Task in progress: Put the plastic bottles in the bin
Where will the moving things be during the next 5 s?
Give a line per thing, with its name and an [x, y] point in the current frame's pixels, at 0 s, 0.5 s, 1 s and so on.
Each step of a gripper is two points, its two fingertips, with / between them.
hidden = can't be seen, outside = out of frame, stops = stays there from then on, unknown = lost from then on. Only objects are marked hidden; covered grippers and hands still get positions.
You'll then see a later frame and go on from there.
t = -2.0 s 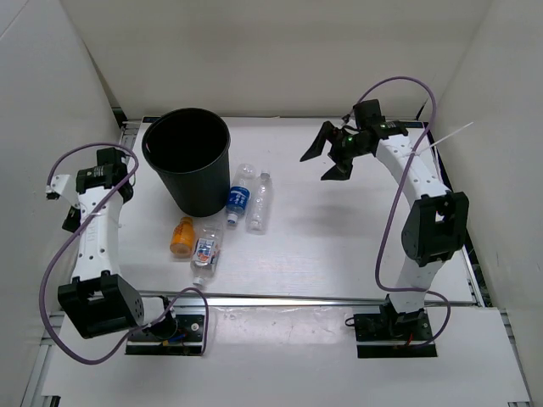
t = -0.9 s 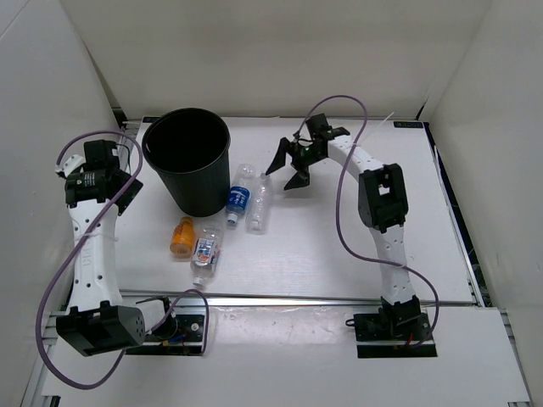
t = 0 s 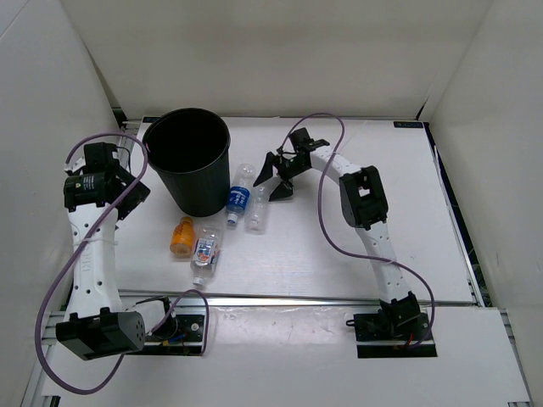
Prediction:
clear unlabeled bottle: [260, 203] [261, 207] [262, 186] [220, 131] [193, 131] [184, 161] [186, 152] [193, 150] hidden hidden hidden
blue-label bottle: [240, 193] [239, 194] [239, 194] [239, 194] [239, 194] [239, 194] [239, 194] [239, 195] [239, 196] [245, 195] [265, 144]
robot's left gripper: [117, 225]/[140, 200] [124, 222]/[149, 200] [121, 223]/[145, 199] [125, 224]/[151, 200] [121, 215]/[149, 193] [117, 244]/[141, 219] [122, 226]/[148, 204] [125, 227]/[150, 205] [128, 238]/[153, 215] [127, 240]/[154, 220] [131, 232]/[155, 210]
robot's right gripper: [254, 187]/[268, 200] [255, 194]/[264, 204] [285, 140]/[294, 150] [220, 85]/[230, 88] [198, 112]/[222, 107] [293, 86]/[311, 101] [257, 166]/[274, 178] [256, 167]/[271, 179] [235, 176]/[249, 187] [240, 183]/[244, 188] [286, 134]/[293, 142]

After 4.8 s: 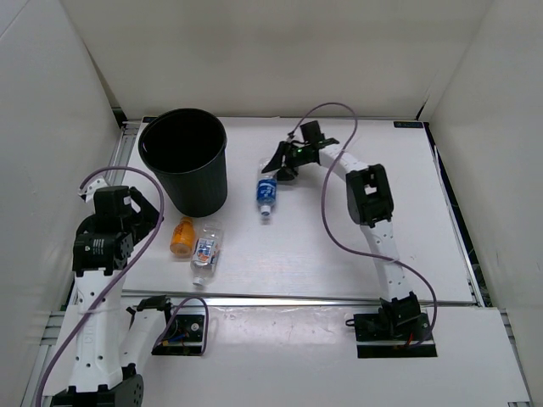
blue-label bottle: [267, 186] [262, 88] [218, 114] [189, 143] [182, 153] stops
small orange bottle: [182, 237] [182, 237] [182, 237] [182, 237] [182, 237] [182, 237] [183, 237] [185, 238] [180, 233] [160, 188] [177, 156]
robot's left gripper: [127, 237]/[154, 216] [132, 225]/[157, 203] [137, 210]/[164, 191] [138, 226]/[166, 208] [156, 242]/[181, 227] [163, 234]/[189, 223] [169, 241]/[194, 231] [174, 244]/[193, 236] [173, 242]/[193, 233] [145, 214]/[165, 200] [151, 130]/[174, 118]
robot's right gripper: [263, 172]/[270, 179] [263, 68]/[270, 74] [209, 74]/[219, 73] [209, 90]/[234, 84] [294, 44]/[325, 42] [300, 57]/[330, 56] [303, 60]/[333, 58] [303, 61]/[333, 59] [302, 62]/[331, 61] [299, 64]/[328, 63] [296, 66]/[323, 66]

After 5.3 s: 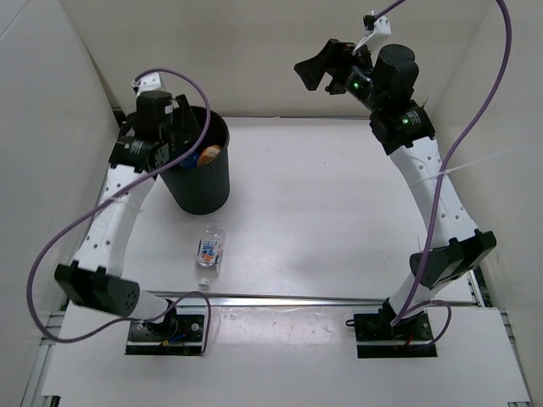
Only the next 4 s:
clear bottle with orange and blue label: [210, 254] [210, 254] [210, 254] [210, 254] [215, 250] [221, 196] [194, 143] [195, 152] [195, 152]
robot's left gripper: [163, 137]/[193, 126] [194, 193]/[223, 194] [209, 232]/[237, 233] [199, 243]/[227, 244] [205, 250]/[223, 251] [236, 138]/[258, 143] [173, 98]/[208, 94] [140, 180]/[172, 167] [129, 198]/[160, 181]
robot's right gripper: [297, 65]/[324, 65] [297, 67]/[324, 68] [297, 68]/[324, 69] [301, 67]/[328, 68] [302, 70]/[330, 70] [302, 72]/[329, 73] [303, 73]/[330, 74] [322, 77]/[353, 82] [406, 91]/[426, 114]

